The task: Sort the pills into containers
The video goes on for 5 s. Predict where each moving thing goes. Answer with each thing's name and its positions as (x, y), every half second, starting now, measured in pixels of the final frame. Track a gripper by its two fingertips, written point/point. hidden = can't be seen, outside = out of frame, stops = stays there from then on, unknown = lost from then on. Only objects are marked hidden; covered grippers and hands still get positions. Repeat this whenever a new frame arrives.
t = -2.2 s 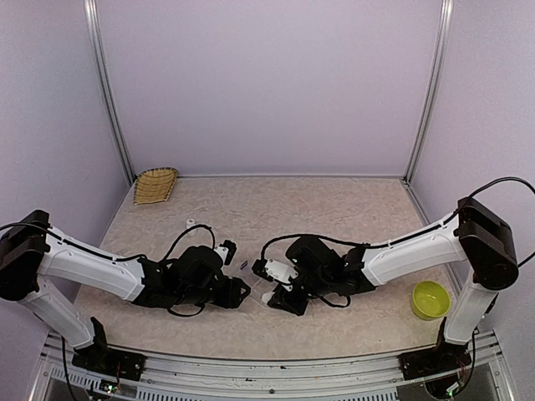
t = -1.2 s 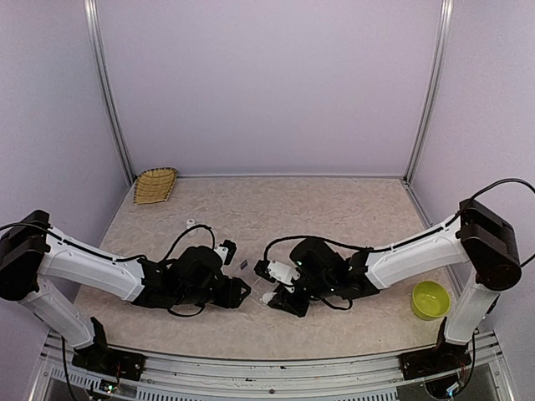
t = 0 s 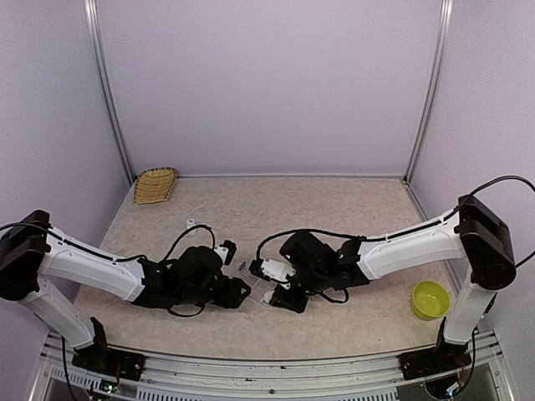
white pill bottle: (271, 296) (269, 296) (271, 296) (273, 296) (278, 291) (288, 275) (315, 255) (358, 230) (389, 216) (387, 221) (384, 221)
robot's left gripper: (232, 286)/(250, 290) (232, 286)/(250, 290) (232, 286)/(250, 290) (232, 285)/(250, 289) (230, 282)/(248, 286) (227, 281)/(245, 285) (223, 275)/(242, 279) (204, 255)/(222, 256) (176, 258)/(195, 258) (185, 260)/(204, 262) (188, 260)/(205, 262)
robot's right gripper: (272, 304)/(276, 294) (269, 304)/(273, 294) (272, 306)/(276, 296) (272, 306)/(276, 296) (274, 300)/(278, 290) (279, 287)/(282, 277) (309, 263)/(306, 251) (367, 229)/(361, 217) (386, 225)/(381, 213) stops

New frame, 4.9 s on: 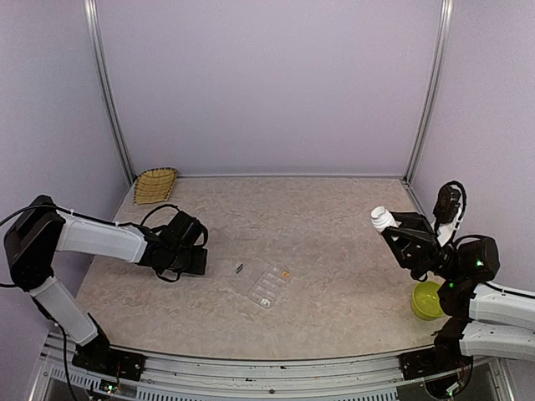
white pill bottle: (385, 221) (383, 222) (381, 222) (380, 222) (378, 223) (375, 224) (364, 229) (342, 238) (326, 240) (316, 242) (313, 240)
white bottle cap: hidden hidden hidden hidden hidden hidden hidden (245, 231) (266, 232) (286, 229) (296, 228)
robot's left gripper: (188, 260)/(205, 262) (191, 261)/(205, 263) (192, 260)/(205, 262) (192, 261)/(205, 262) (193, 261)/(205, 263) (195, 257)/(204, 258) (208, 235)/(216, 236) (240, 225)/(246, 227) (262, 225)/(265, 227) (285, 220)/(287, 223) (296, 228)/(298, 231)
robot's right gripper: (385, 228)/(380, 216) (381, 229)/(376, 217) (381, 229)/(376, 217) (380, 229)/(375, 218) (379, 229)/(375, 218) (376, 230)/(372, 219) (363, 235)/(360, 225) (341, 244)/(338, 234) (324, 247)/(321, 236) (313, 248)/(311, 237) (310, 250)/(308, 239)

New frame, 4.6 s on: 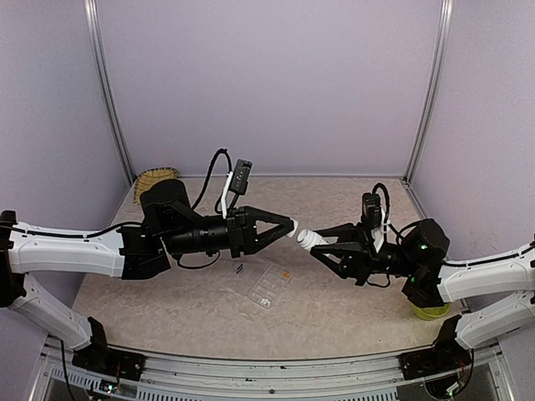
white pill bottle: (313, 242) (313, 239) (313, 236) (314, 234) (314, 235) (314, 233) (312, 227) (306, 226) (297, 229) (288, 230) (297, 226)
white bottle cap: (293, 228) (297, 227) (301, 227) (303, 227) (302, 228) (302, 226) (301, 220) (295, 220) (286, 223) (276, 224) (285, 219)
robot's left gripper: (290, 222)/(292, 225) (298, 228)/(300, 231) (300, 228)/(303, 231) (301, 220)/(306, 219) (303, 225)/(311, 225) (289, 219)/(305, 220) (293, 222)/(307, 226) (297, 223)/(309, 230) (296, 221)/(308, 229) (293, 219)/(307, 227) (291, 219)/(306, 227)
robot's right gripper: (312, 250)/(310, 238) (310, 250)/(308, 238) (309, 248)/(308, 236) (305, 237)/(310, 226) (306, 242)/(311, 230) (308, 241)/(312, 229) (306, 232)/(310, 221) (300, 235)/(305, 225) (294, 238)/(299, 228) (284, 239)/(289, 228) (286, 243)/(291, 232)

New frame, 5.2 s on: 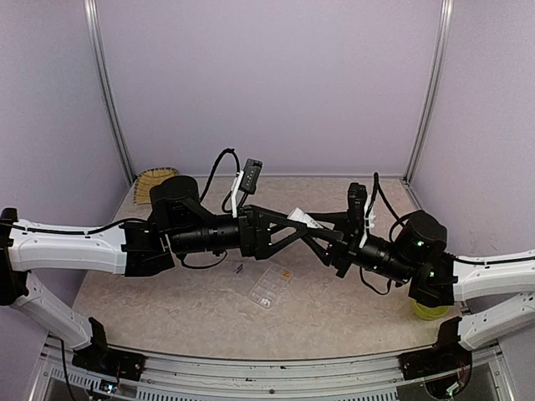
white pill bottle: (307, 223) (309, 227) (307, 229) (304, 232) (306, 238) (308, 244) (306, 254) (304, 263) stops
white bottle cap: (295, 216) (298, 220) (296, 222) (293, 225) (294, 231) (295, 237) (293, 247) (290, 258) stops
robot's left gripper: (291, 220)/(306, 229) (294, 224)/(305, 233) (293, 224)/(304, 232) (292, 226)/(301, 231) (291, 230)/(295, 233) (293, 234)/(295, 239) (292, 244)/(293, 257) (290, 235)/(291, 265) (291, 242)/(293, 270) (293, 253)/(295, 276) (294, 258)/(294, 269)
robot's right gripper: (298, 230)/(304, 219) (301, 234)/(308, 224) (298, 235)/(304, 225) (294, 239)/(300, 228) (297, 244)/(302, 233) (298, 250)/(301, 240) (302, 260)/(301, 251) (298, 270)/(297, 261) stops

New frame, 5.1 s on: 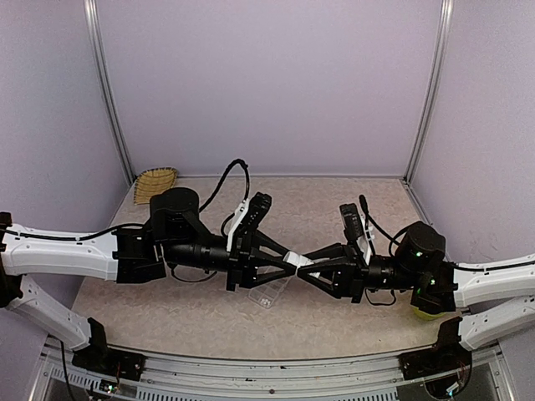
white pill bottle: (303, 265) (303, 262) (300, 257) (291, 247) (270, 233) (251, 226) (238, 223) (227, 224) (215, 231) (206, 242) hidden
white bottle cap: (290, 259) (290, 256) (287, 251) (278, 242) (258, 229) (239, 223) (228, 221) hidden hidden hidden hidden
robot's left gripper: (294, 258)/(294, 269) (293, 256)/(295, 266) (293, 253)/(295, 263) (281, 241)/(286, 250) (258, 229)/(265, 234) (239, 224)/(247, 227) (226, 222)/(234, 224) (215, 222)/(224, 223) (203, 225)/(212, 225) (196, 239)/(205, 239) (185, 237)/(195, 237)
robot's right gripper: (299, 272)/(297, 263) (299, 270)/(298, 259) (299, 274)/(299, 250) (309, 257)/(315, 237) (309, 252)/(321, 238) (309, 252)/(324, 240) (310, 253)/(325, 242) (307, 260)/(326, 250) (304, 262)/(324, 253) stops

